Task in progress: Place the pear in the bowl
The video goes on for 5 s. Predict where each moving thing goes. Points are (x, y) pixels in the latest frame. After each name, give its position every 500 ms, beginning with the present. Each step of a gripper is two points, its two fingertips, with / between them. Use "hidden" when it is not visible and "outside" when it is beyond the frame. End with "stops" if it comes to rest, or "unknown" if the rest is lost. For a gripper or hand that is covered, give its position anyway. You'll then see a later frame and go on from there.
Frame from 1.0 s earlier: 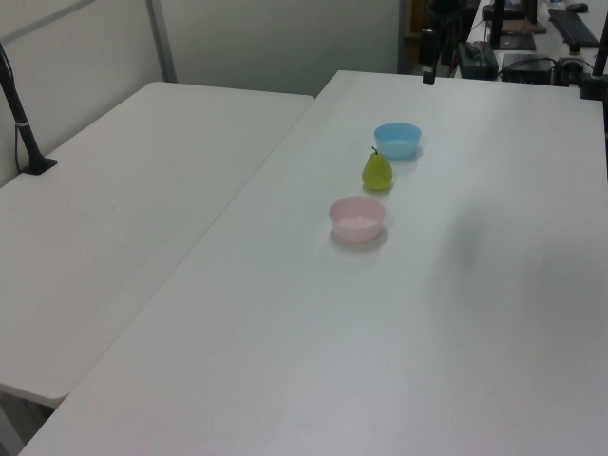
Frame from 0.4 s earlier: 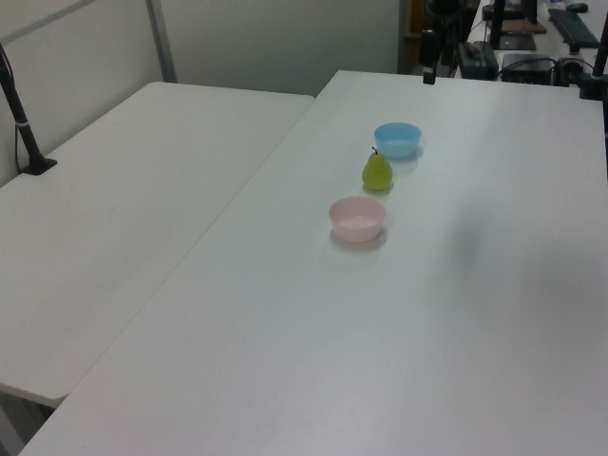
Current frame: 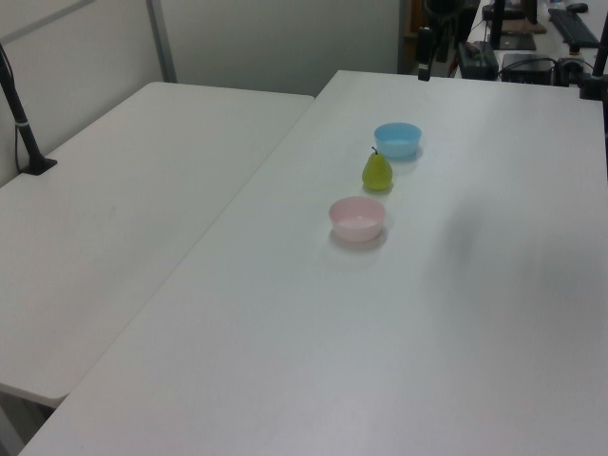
green pear: (377, 172) (377, 172) (377, 172) (377, 172) (375, 173) (381, 150) (365, 168) (364, 191) (363, 207) (360, 211) (358, 213)
gripper: (440, 63)/(424, 80) (415, 91)/(400, 109) (398, 133)/(384, 153) (388, 160)/(375, 181) (381, 165)/(370, 183) (387, 142)/(376, 159) (370, 157)/(359, 175) (368, 180)/(357, 199) (368, 196)/(358, 216) (362, 188)/(349, 213) (374, 149)/(360, 172)

